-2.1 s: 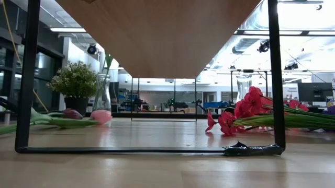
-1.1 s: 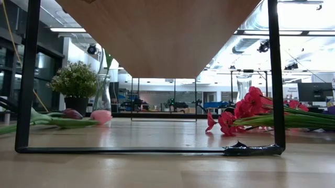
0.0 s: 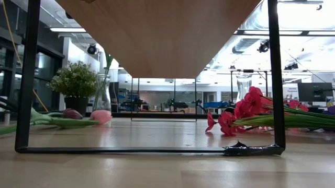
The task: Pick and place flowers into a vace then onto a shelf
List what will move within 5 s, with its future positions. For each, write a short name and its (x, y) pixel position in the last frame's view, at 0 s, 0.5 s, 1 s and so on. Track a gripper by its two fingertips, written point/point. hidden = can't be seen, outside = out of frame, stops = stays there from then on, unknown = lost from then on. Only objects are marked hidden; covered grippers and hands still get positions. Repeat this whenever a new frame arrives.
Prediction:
green-stemmed flower: (104, 40) (104, 43) (105, 45) (105, 47) (105, 48) (105, 51) (105, 56) (105, 62) (105, 67) (105, 72) (105, 72)
robot's left gripper: (102, 23)/(104, 23) (105, 26)/(107, 27) (108, 26)/(110, 26) (111, 30)/(112, 30) (110, 29)/(112, 30) (110, 30)/(112, 30) (112, 28)/(116, 29) (107, 32)/(118, 33) (105, 34)/(120, 36) (103, 30)/(122, 32) (100, 21)/(120, 17)

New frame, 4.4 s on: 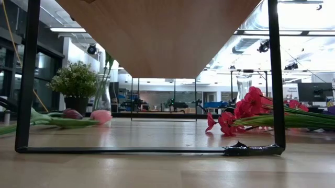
dark purple tulip: (40, 120) (40, 120) (40, 120) (40, 120) (40, 120) (40, 120) (40, 120) (40, 120) (36, 119) (28, 119) (27, 108)
robot's left gripper: (103, 31)/(122, 33) (102, 20)/(122, 18) (83, 29)/(106, 19) (54, 40)/(81, 39) (47, 85)/(78, 83) (43, 103)/(75, 101) (40, 105)/(72, 103) (47, 104)/(71, 103) (43, 118)/(67, 118) (45, 120)/(58, 120) (43, 112)/(46, 113)

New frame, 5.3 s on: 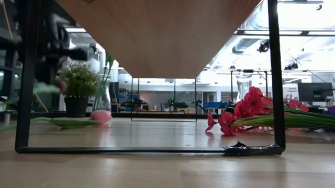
dark purple tulip: (33, 92) (59, 56) (72, 44) (85, 31) (93, 24) hidden hidden hidden hidden hidden hidden
robot's left gripper: (52, 88)/(55, 88) (73, 54)/(76, 54) (106, 16)/(108, 15) outside outside outside outside outside outside outside outside

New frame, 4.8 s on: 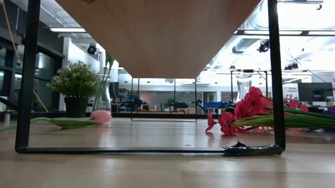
dark purple tulip: hidden hidden (70, 2) (78, 7) (87, 10) (98, 15) (104, 22) (106, 30) (108, 34) (108, 37) (108, 39)
robot's left gripper: outside outside outside outside outside outside (95, 4)/(97, 3) (99, 10)/(101, 10) (100, 14)/(102, 14) (99, 21)/(101, 20) (99, 20)/(101, 20)

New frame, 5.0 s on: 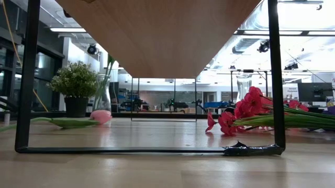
dark purple tulip: (108, 39) (107, 41) (105, 42) (107, 42) (107, 47) (107, 56) (107, 64) (108, 68) (108, 72) (108, 75) (108, 75)
robot's left gripper: (99, 20)/(101, 20) (99, 25)/(100, 25) (100, 25)/(104, 25) (102, 24)/(105, 24) (102, 27)/(107, 26) (97, 33)/(112, 32) (94, 37)/(113, 37) (95, 21)/(115, 17) (94, 10)/outside (76, 22)/(92, 10) (47, 42)/(69, 40)

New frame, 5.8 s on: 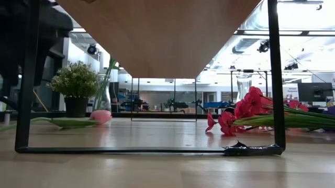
pink tulip: (58, 122) (58, 122) (58, 122) (58, 122) (58, 122) (58, 122) (48, 122) (42, 121) (51, 88) (65, 47) (84, 22)
robot's left gripper: (20, 83)/(44, 83) (8, 91)/(32, 85) (13, 104)/(39, 95) (31, 109)/(59, 99) (25, 127)/(51, 125) (10, 134)/(38, 135) (14, 133)/(29, 134) (41, 124)/(45, 123) (53, 89)/(56, 88) (73, 50)/(76, 49) (95, 17)/(97, 16)

